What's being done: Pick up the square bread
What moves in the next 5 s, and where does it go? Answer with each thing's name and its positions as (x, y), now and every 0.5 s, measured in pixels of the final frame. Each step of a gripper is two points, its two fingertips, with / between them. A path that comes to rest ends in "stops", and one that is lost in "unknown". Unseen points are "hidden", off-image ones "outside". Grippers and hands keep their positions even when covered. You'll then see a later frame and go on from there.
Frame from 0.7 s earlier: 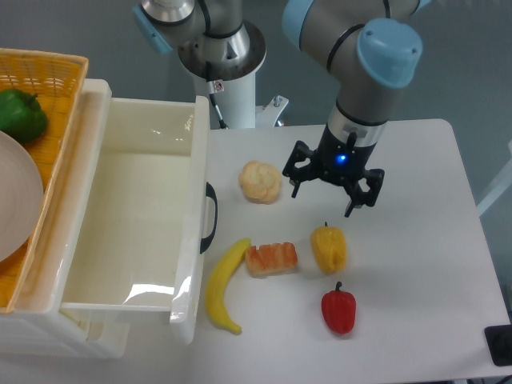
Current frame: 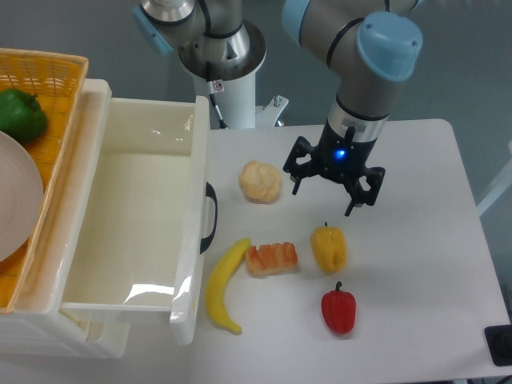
gripper: (344, 210)/(296, 190) (338, 222)/(290, 202) (326, 238)/(280, 218) (316, 245)/(274, 224) (308, 258)/(276, 227) (287, 268)/(264, 232) (278, 265)/(257, 229) (279, 269)/(258, 233) (278, 270)/(258, 234) (279, 272)/(258, 236) (275, 268)/(260, 245)

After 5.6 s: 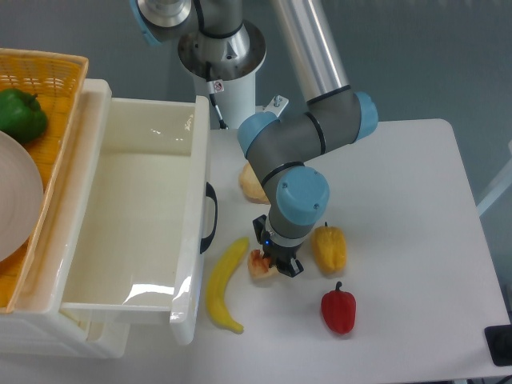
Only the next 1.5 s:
square bread with orange-brown crust: (270, 262) (288, 247) (308, 226) (318, 209)
gripper: (273, 265)/(267, 256) (295, 253)/(286, 244) (315, 227)/(304, 217) (328, 205)/(318, 197)

